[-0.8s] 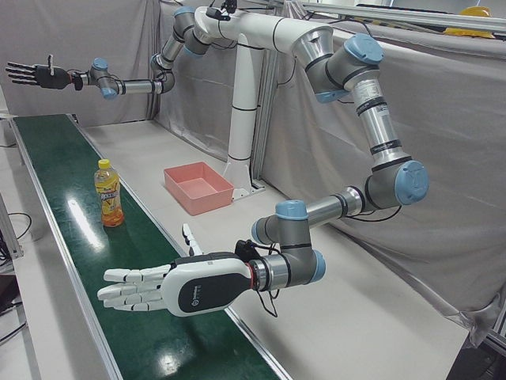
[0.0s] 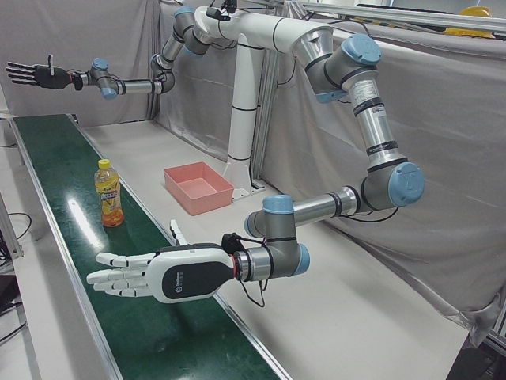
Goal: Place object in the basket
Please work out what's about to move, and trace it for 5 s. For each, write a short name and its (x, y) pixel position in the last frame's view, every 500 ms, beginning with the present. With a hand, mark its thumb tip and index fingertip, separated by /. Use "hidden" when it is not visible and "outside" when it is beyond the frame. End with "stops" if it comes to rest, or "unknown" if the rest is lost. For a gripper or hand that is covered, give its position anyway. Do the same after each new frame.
iced tea bottle with yellow cap: (109, 195) (109, 195) (109, 195) (109, 195) (109, 195) (109, 194) (109, 193) (118, 187) (133, 177) (152, 167) (169, 164)
right robot hand: (172, 221)/(97, 257) (161, 210)/(88, 239) (150, 199)/(78, 220) (142, 191)/(72, 207) (137, 186)/(70, 201) (133, 179)/(73, 191) (129, 172)/(76, 181) (129, 166)/(93, 171) (138, 158)/(114, 161) (156, 150)/(135, 152) (174, 148)/(155, 150)

